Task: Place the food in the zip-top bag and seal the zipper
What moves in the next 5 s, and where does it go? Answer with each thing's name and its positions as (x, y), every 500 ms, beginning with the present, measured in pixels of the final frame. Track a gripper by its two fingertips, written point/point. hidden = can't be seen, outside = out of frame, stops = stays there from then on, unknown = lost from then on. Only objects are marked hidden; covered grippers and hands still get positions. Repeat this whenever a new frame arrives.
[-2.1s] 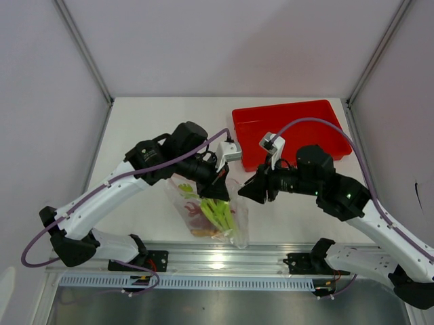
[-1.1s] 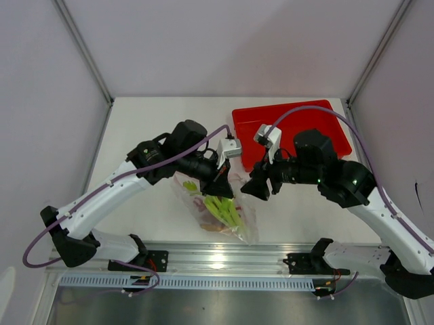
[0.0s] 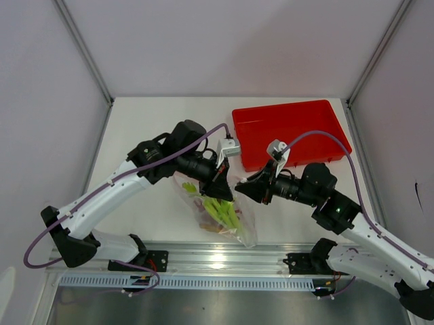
clear zip-top bag with food: (219, 207) (220, 206) (221, 205) (221, 206) (220, 207) (220, 208) (219, 207) (218, 207) (213, 206) (211, 207) (208, 207)
robot's left gripper: (232, 198)/(232, 198) (232, 199)/(232, 199) (233, 196)/(233, 196) (232, 197)/(232, 197) (232, 197)/(232, 197) (230, 198)/(230, 198) (230, 198)/(230, 198) (223, 185)/(228, 200) (221, 162)/(228, 185) (225, 164)/(229, 183) (235, 160)/(239, 178)
robot's right gripper: (236, 186)/(237, 183) (239, 180)/(239, 180) (239, 174)/(239, 174) (242, 181)/(246, 172) (245, 191)/(250, 179) (237, 190)/(241, 179) (234, 183)/(234, 183) (235, 182)/(235, 182) (234, 182)/(234, 182) (232, 182)/(232, 182) (230, 181)/(230, 181)

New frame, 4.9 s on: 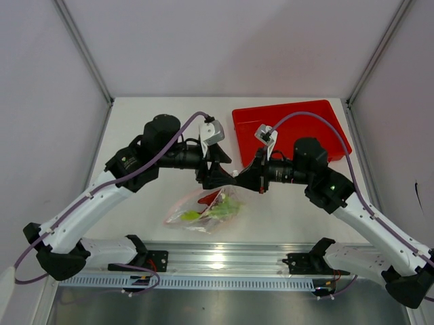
robot's left gripper: (232, 162)/(236, 181) (237, 163)/(240, 175) (238, 166)/(240, 176) (240, 173)/(240, 175) (239, 175)/(239, 175) (235, 183)/(235, 183) (236, 183)/(236, 184) (238, 187)/(238, 188) (237, 184)/(237, 185) (235, 183)/(235, 184) (231, 178)/(231, 182)
robot's right gripper: (231, 181)/(231, 181) (230, 182)/(230, 182) (230, 182)/(230, 182) (230, 181)/(230, 181) (232, 180)/(232, 180) (234, 184)/(234, 184) (234, 192)/(239, 183) (227, 201)/(228, 189) (223, 202)/(222, 196) (217, 199)/(217, 199) (222, 192)/(222, 192)

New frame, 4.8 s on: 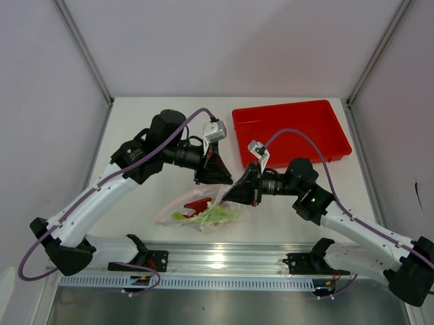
clear zip-top bag with food: (203, 208) (211, 204) (212, 200) (212, 200) (211, 203) (210, 204) (210, 204) (210, 204) (210, 202) (211, 201) (213, 205)
robot's left gripper: (233, 179)/(233, 181) (230, 179)/(230, 182) (229, 178)/(231, 188) (227, 184)/(227, 184) (227, 187)/(227, 187) (227, 188)/(227, 188) (226, 184)/(228, 190) (233, 168)/(236, 177) (236, 169)/(238, 175) (236, 171)/(236, 171) (233, 177)/(233, 177)
robot's right gripper: (221, 196)/(221, 196) (222, 190)/(222, 190) (221, 188)/(221, 188) (223, 187)/(223, 187) (228, 194)/(230, 189) (226, 196)/(226, 192) (227, 191)/(227, 191) (225, 189)/(225, 189) (223, 186)/(223, 186) (225, 185)/(225, 185) (229, 187)/(229, 187)

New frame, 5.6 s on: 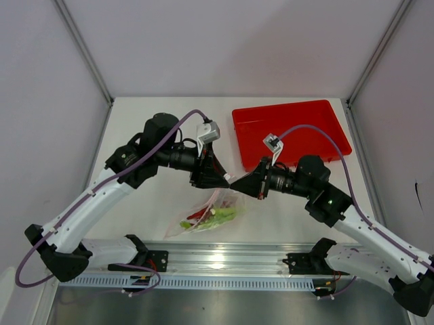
clear zip-top bag with food: (212, 211) (212, 205) (214, 199) (212, 202) (209, 204) (207, 204) (206, 203) (206, 202) (206, 202) (206, 203) (205, 206)
robot's left gripper: (228, 177)/(229, 184) (221, 180)/(225, 195) (223, 190)/(224, 191) (217, 191)/(217, 191) (220, 197)/(220, 197) (221, 187)/(222, 195) (228, 166)/(229, 176) (232, 169)/(234, 177) (234, 174)/(234, 174) (235, 178)/(235, 178) (231, 184)/(231, 184)
robot's right gripper: (230, 185)/(230, 185) (229, 182)/(229, 182) (233, 177)/(233, 177) (235, 183)/(239, 179) (232, 189)/(233, 187) (229, 184)/(229, 184) (226, 182)/(226, 182) (226, 181)/(226, 181) (226, 181)/(226, 181) (234, 178)/(234, 178) (231, 181)/(231, 181)

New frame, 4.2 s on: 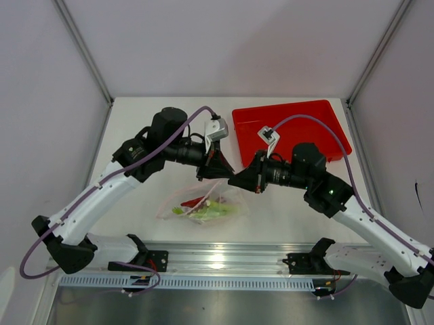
robot's left gripper: (235, 175)/(235, 175) (234, 181)/(234, 181) (232, 184)/(232, 184) (237, 184)/(237, 184) (235, 181)/(235, 181) (234, 176)/(234, 176) (232, 175)/(232, 175) (233, 179)/(233, 179) (233, 179)/(233, 179) (233, 179)/(233, 179) (233, 175)/(233, 175)
robot's right gripper: (229, 180)/(229, 180) (234, 178)/(234, 178) (230, 190)/(234, 183) (223, 201)/(222, 190) (218, 194)/(218, 194) (225, 181)/(225, 181) (221, 187)/(221, 187) (216, 191)/(216, 188) (219, 194)/(220, 189) (221, 190)/(221, 190) (227, 180)/(227, 180)

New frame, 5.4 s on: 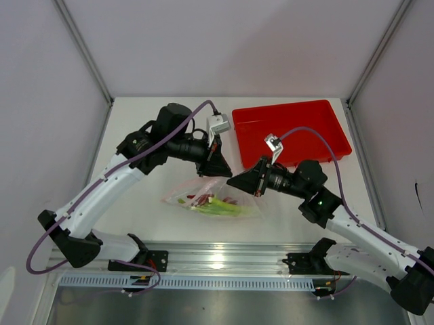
robot's left gripper: (232, 174)/(232, 174) (231, 173)/(232, 177) (223, 180)/(226, 190) (222, 184)/(222, 184) (223, 185)/(223, 185) (224, 186)/(224, 186) (230, 169)/(232, 177) (237, 171)/(237, 174) (235, 173)/(235, 174) (234, 175)/(234, 176) (231, 178)/(231, 179)

